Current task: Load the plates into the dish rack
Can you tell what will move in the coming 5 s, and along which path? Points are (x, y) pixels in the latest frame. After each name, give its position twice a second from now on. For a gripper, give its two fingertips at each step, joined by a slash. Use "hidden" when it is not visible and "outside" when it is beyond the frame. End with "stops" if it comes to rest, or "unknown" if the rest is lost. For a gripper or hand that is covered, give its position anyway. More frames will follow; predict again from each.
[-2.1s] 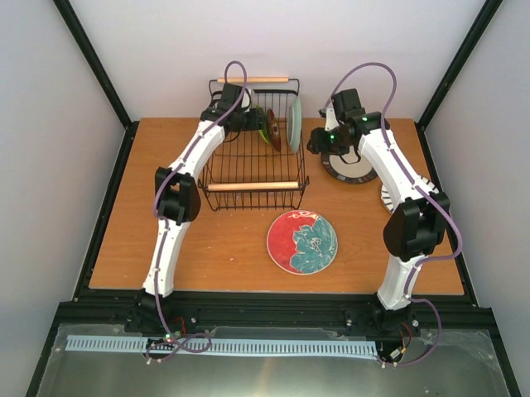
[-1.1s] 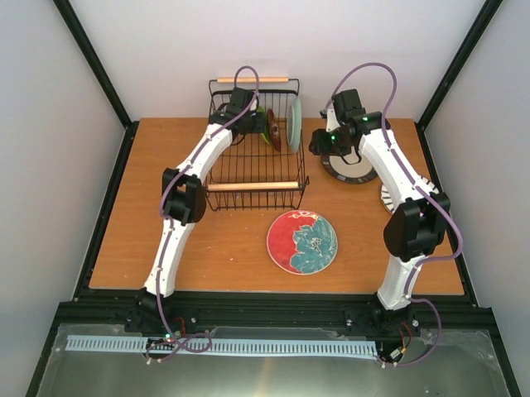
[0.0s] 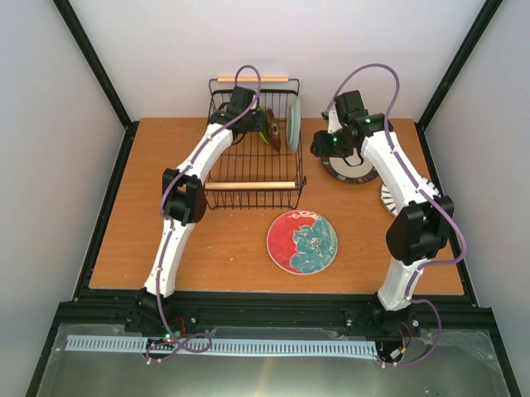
lime green plate: (263, 126) (263, 125) (261, 121) (258, 115) (254, 101) (226, 81) (224, 101) (230, 104) (236, 106) (242, 108) (247, 121)
black wire dish rack: (253, 148) (252, 147) (248, 148) (248, 148) (248, 148) (248, 148) (248, 148) (250, 152) (253, 156) (256, 160) (257, 160)
red and teal floral plate: (302, 242) (302, 242) (302, 242) (302, 242) (302, 242) (302, 242) (302, 242) (304, 246) (307, 250) (309, 254) (309, 255)
small dark brown plate: (273, 130) (272, 130) (272, 135) (272, 135) (272, 135) (272, 135) (272, 135) (272, 138) (273, 141) stops
robot's left gripper: (252, 120)/(263, 120) (255, 126)/(261, 126) (252, 121)/(253, 121) (248, 115)/(250, 115) (241, 101)/(242, 101) (210, 83)/(212, 83) (209, 104)/(210, 104) (206, 108)/(208, 108) (211, 109)/(213, 109) (227, 109)/(229, 109) (231, 128)/(233, 128)
robot's right gripper: (312, 151)/(326, 151) (319, 149)/(334, 149) (319, 150)/(334, 151) (316, 151)/(331, 152) (303, 155)/(316, 155) (293, 164)/(305, 166) (285, 175)/(291, 175) (295, 176)/(297, 176) (303, 181)/(304, 182) (300, 185)/(315, 184) (304, 172)/(325, 171)

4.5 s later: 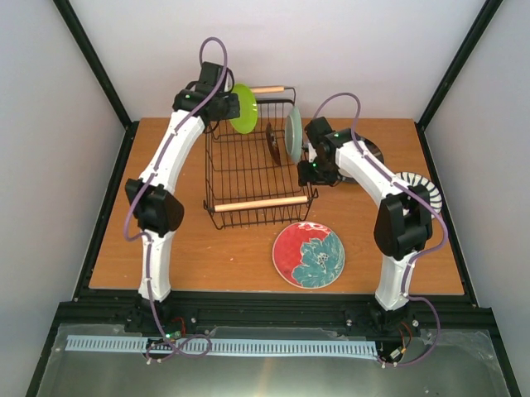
lime green plate: (243, 108) (248, 122) (250, 132) (246, 133) (240, 137) (237, 144) (236, 138) (239, 127) (242, 116) (242, 131) (237, 138)
robot's left gripper: (229, 109)/(230, 108) (232, 129)/(233, 128) (236, 133)/(238, 132) (230, 134)/(231, 133) (223, 141)/(224, 141) (223, 145)/(225, 144) (223, 140)/(234, 134) (212, 110)/(230, 101) (196, 106)/(223, 94) (188, 116)/(216, 105) (198, 133)/(217, 121)
robot's right gripper: (300, 185)/(316, 184) (305, 171)/(326, 170) (282, 151)/(301, 140) (242, 170)/(256, 150) (240, 164)/(251, 148) (246, 162)/(247, 161) (242, 162)/(243, 161) (232, 146)/(233, 146) (241, 134)/(242, 133) (241, 152)/(242, 151) (240, 157)/(240, 156)

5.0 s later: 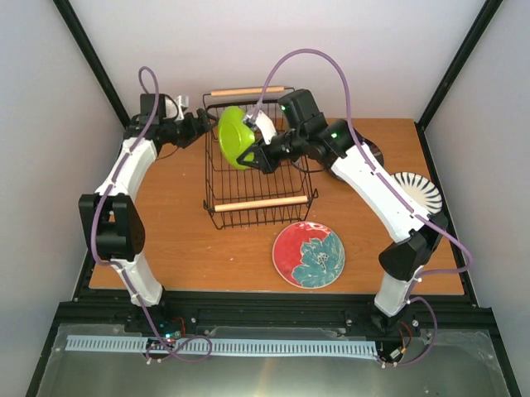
lime green plate: (237, 138) (250, 135) (262, 132) (258, 135) (250, 140) (245, 136) (243, 140) (242, 143) (240, 144) (238, 143) (239, 134)
robot's left gripper: (202, 134)/(219, 121) (214, 155)/(215, 143) (216, 145)/(208, 134) (228, 138)/(221, 128) (230, 136)/(224, 127) (228, 136)/(226, 132) (226, 138)/(225, 137) (226, 140)/(225, 139) (222, 141)/(221, 140) (222, 143)/(221, 142) (222, 153)/(219, 143)
robot's right gripper: (240, 161)/(240, 160) (272, 159)/(272, 158) (269, 147)/(268, 147) (266, 150)/(265, 150) (258, 154)/(257, 154) (253, 149)/(252, 150) (252, 152)/(248, 155) (264, 144)/(259, 150) (267, 145)/(262, 149) (264, 145)/(262, 147) (262, 139)/(261, 139)

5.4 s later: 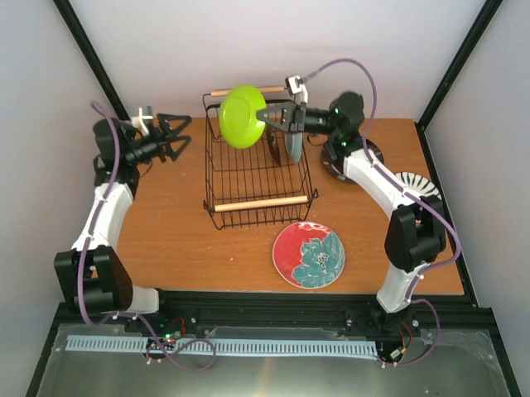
lime green plate: (243, 117) (250, 127) (257, 138) (253, 139) (255, 138) (255, 139) (255, 141) (250, 144) (245, 150) (241, 158) (240, 154)
black wire dish rack: (257, 160) (257, 160) (257, 160) (257, 160) (257, 160) (255, 162) (252, 167) (249, 173) stops
small dark brown plate: (273, 144) (273, 144) (273, 144) (273, 144) (273, 144) (272, 145) (268, 149) (261, 152) stops
pale mint plate: (293, 135) (293, 135) (293, 135) (293, 135) (293, 135) (291, 136) (287, 138) (280, 139) stops
robot's left gripper: (191, 137)/(191, 118) (174, 143)/(183, 123) (176, 151)/(187, 131) (184, 155)/(197, 138) (204, 133)/(215, 126) (207, 134)/(212, 131) (202, 141)/(204, 140) (192, 156)/(194, 155) (185, 158)/(202, 141) (172, 144)/(191, 125) (167, 152)/(187, 134)
robot's right gripper: (257, 115)/(257, 115) (252, 113)/(253, 113) (254, 135)/(254, 135) (250, 136)/(251, 136) (251, 136)/(251, 136) (251, 139)/(251, 139) (251, 139)/(251, 139) (246, 144)/(247, 144) (241, 148)/(242, 148) (236, 157)/(236, 157) (238, 154)/(238, 153)

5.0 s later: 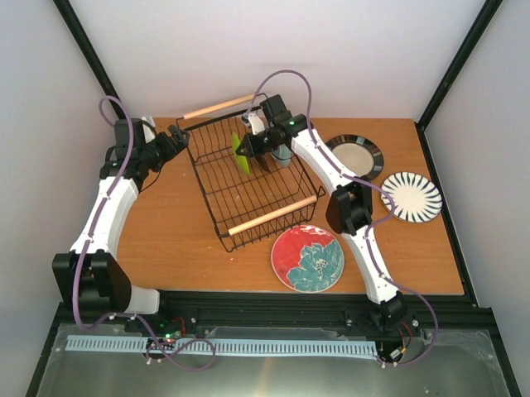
lime green plate: (240, 154) (247, 150) (250, 150) (251, 152) stops
robot's left gripper: (167, 152)/(187, 134) (167, 152)/(188, 134) (166, 153)/(187, 134) (165, 153)/(185, 135) (166, 153)/(186, 135) (166, 152)/(187, 134) (165, 152)/(185, 134) (180, 187)/(203, 172) (178, 177)/(201, 163) (180, 170)/(203, 157) (182, 162)/(204, 149)
robot's right gripper: (238, 153)/(238, 153) (246, 148)/(246, 148) (246, 150)/(246, 150) (243, 154)/(247, 153) (243, 155)/(249, 154) (251, 148)/(258, 147) (257, 142)/(265, 140) (302, 164)/(315, 162) (305, 158)/(318, 155) (298, 163)/(311, 159) (298, 166)/(298, 166)

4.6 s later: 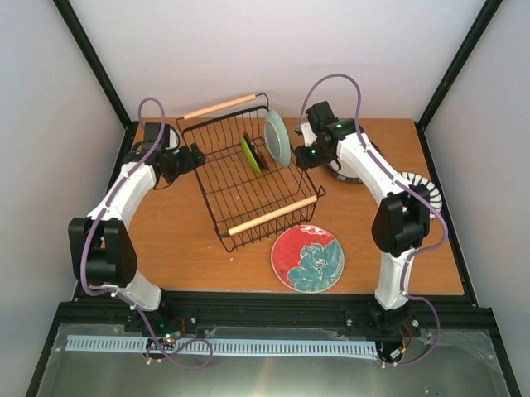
lime green plate: (251, 155) (252, 154) (254, 143) (266, 138) stops
black wire dish rack: (249, 174) (251, 172) (253, 161) (266, 155) stops
red and teal floral plate: (307, 259) (307, 259) (307, 259) (307, 259) (307, 259) (307, 259) (307, 259) (307, 259) (306, 258) (295, 255) (283, 249)
small dark brown plate: (256, 151) (257, 151) (259, 140) (271, 135) stops
pale mint plate: (277, 138) (277, 137) (280, 128) (293, 123) stops
robot's left gripper: (181, 170)/(204, 157) (181, 157)/(205, 144) (173, 135)/(197, 121) (173, 136)/(197, 122) (174, 138)/(198, 124) (168, 161)/(194, 148) (194, 208)/(216, 198) (208, 218)/(228, 208) stops
robot's right gripper: (297, 165)/(309, 162) (299, 165)/(299, 164) (301, 154)/(301, 154) (313, 150)/(314, 150) (311, 139)/(323, 137) (328, 119)/(345, 118) (333, 204)/(349, 207) (330, 227)/(343, 232) (331, 240)/(344, 248) (323, 248)/(335, 253) (312, 246)/(313, 247)

